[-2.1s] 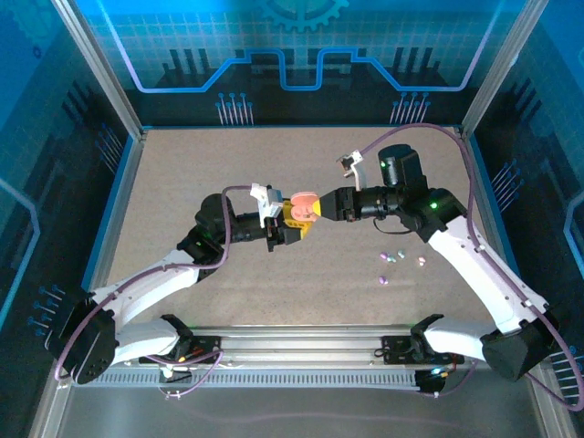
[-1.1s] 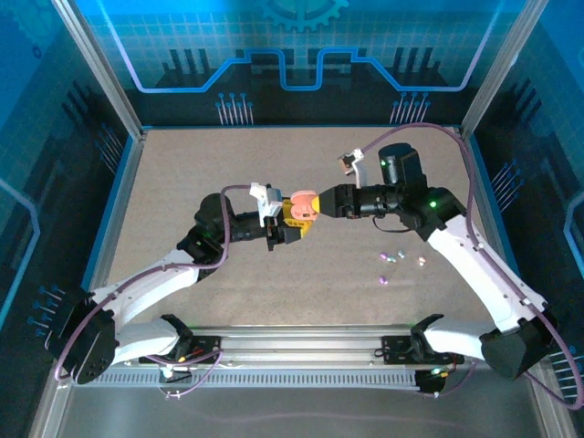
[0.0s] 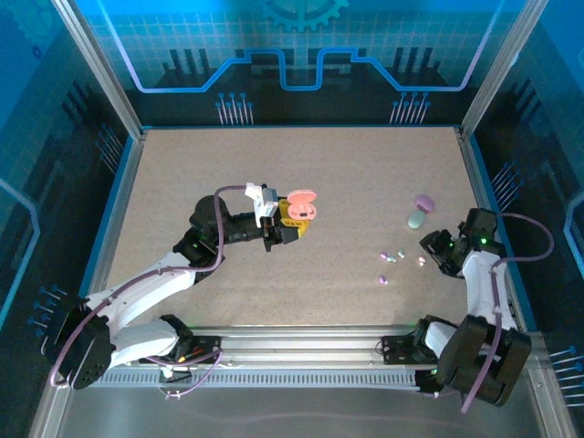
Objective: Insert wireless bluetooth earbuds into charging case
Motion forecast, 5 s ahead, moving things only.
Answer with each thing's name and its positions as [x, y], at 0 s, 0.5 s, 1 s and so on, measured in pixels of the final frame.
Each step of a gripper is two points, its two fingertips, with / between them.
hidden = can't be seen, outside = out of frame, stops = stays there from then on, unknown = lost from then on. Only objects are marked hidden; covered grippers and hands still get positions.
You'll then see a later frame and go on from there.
pink earbud: [422, 261] [422, 261] [419, 260] [414, 259] [409, 258] [408, 258] [407, 260] [401, 267] [401, 267] [401, 267] [396, 264]
robot's right gripper: [426, 245]/[435, 259] [424, 249]/[431, 261] [423, 252]/[430, 262] [416, 250]/[422, 258] [407, 248]/[413, 256] [410, 240]/[417, 248] [405, 250]/[411, 257] [400, 254]/[406, 261] [405, 257]/[412, 266] [400, 262]/[407, 269] [401, 264]/[407, 269]

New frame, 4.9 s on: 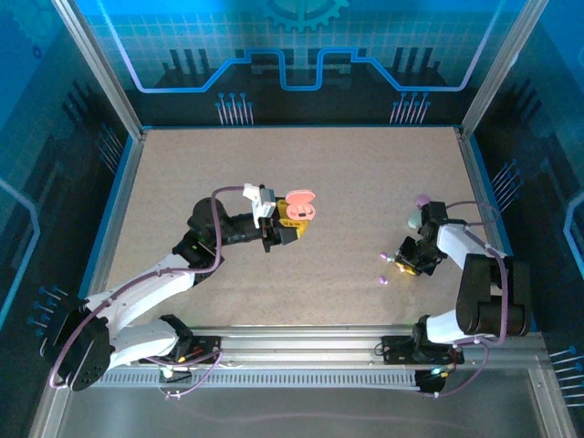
pink charging case: [300, 205] [297, 203] [285, 203] stops
pink earbud: [401, 268] [373, 249] [335, 266] [334, 266] [334, 266] hidden hidden hidden hidden hidden hidden
pink earbud: [307, 211] [304, 208] [292, 208] stops
robot's left gripper: [305, 208]/[308, 218] [301, 205]/[305, 216] [289, 203]/[294, 215] stops
robot's right gripper: [401, 264]/[407, 269] [372, 244]/[379, 246] [332, 265]/[339, 263] [339, 259]/[352, 254] [330, 258]/[342, 258] [317, 266]/[327, 267] [331, 265]/[341, 265] [337, 265]/[350, 267] [334, 264]/[344, 267] [328, 257]/[338, 259] [324, 249]/[336, 252]

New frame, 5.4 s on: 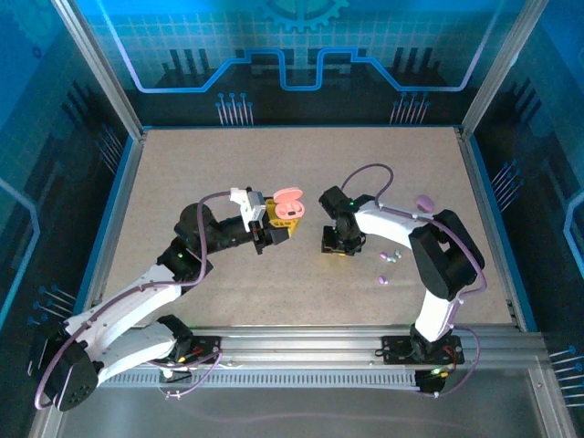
robot's right gripper: [330, 250]/[341, 253] [334, 246]/[343, 247] [337, 243]/[344, 244] [333, 244]/[342, 245] [333, 242]/[341, 244] [330, 242]/[336, 243] [316, 240]/[322, 240] [314, 235]/[324, 235] [314, 243]/[323, 242] [312, 253]/[321, 251] [306, 259]/[316, 256]

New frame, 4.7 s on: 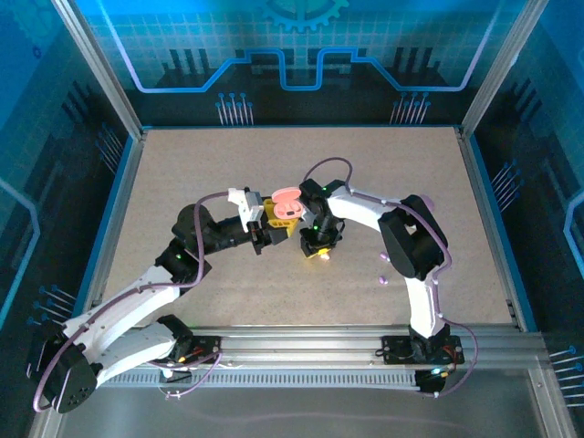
pink earbud: [325, 256] [325, 256] [325, 256] [325, 257] [326, 257] [326, 257] [326, 256] [326, 256] [327, 255] [331, 239] [327, 215]
robot's right gripper: [310, 255]/[319, 253] [307, 252]/[318, 250] [312, 262]/[325, 261] [317, 259]/[330, 259] [320, 258]/[334, 258] [318, 253]/[331, 253] [320, 252]/[330, 251] [322, 252]/[330, 252] [324, 252]/[329, 252] [331, 231]/[336, 232] [325, 204]/[328, 206]

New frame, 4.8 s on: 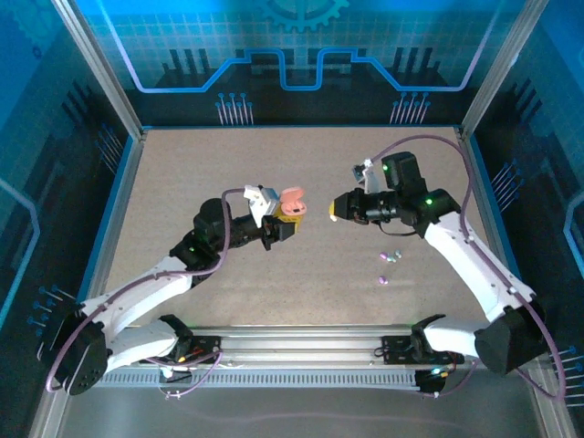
pink charging case: [292, 203] [306, 207] [307, 208] [308, 208] [308, 208] [308, 207] [308, 207] [308, 208] [309, 211] stops
pink earbud: [333, 217] [318, 211] [310, 212] [303, 213] [302, 214] [302, 214] [302, 214] [303, 214] hidden hidden hidden
pink earbud: [299, 207] [311, 213] hidden hidden hidden hidden hidden [315, 213] hidden hidden hidden
robot's left gripper: [293, 206]/[300, 215] [306, 211]/[312, 220] [311, 210]/[316, 221] stops
robot's right gripper: [332, 210]/[335, 211] [318, 202]/[320, 204] [304, 205]/[307, 207] [301, 206]/[305, 207] [301, 207]/[306, 208] [301, 205]/[308, 207] [305, 202]/[313, 204] [322, 184]/[332, 187] [308, 188]/[320, 193] [312, 205]/[319, 212] [312, 206]/[314, 210]

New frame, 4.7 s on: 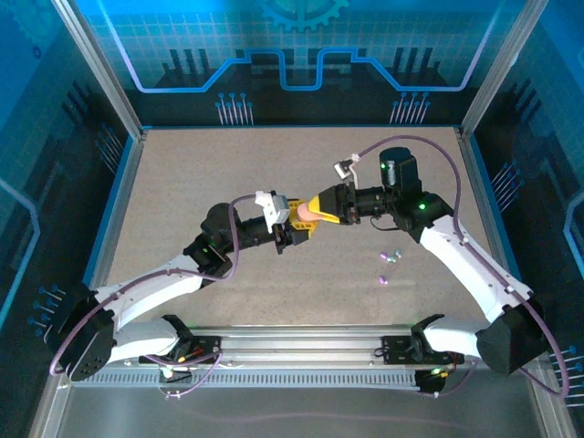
mint green charging case: hidden hidden hidden hidden hidden hidden hidden [406, 221] [379, 225] [353, 229] [341, 251]
robot's left gripper: [312, 208]/[317, 219] [312, 206]/[317, 218] [307, 202]/[318, 225] [281, 200]/[302, 225] [255, 197]/[285, 212] stops
robot's right gripper: [310, 206]/[314, 213] [313, 207]/[314, 210] [318, 206]/[320, 210] [325, 206]/[329, 210] [308, 203]/[312, 207] [310, 203]/[323, 211] [400, 189]/[417, 200] [410, 216]/[428, 226] [410, 216]/[420, 221] [349, 227]/[360, 228] [331, 256]/[343, 257]

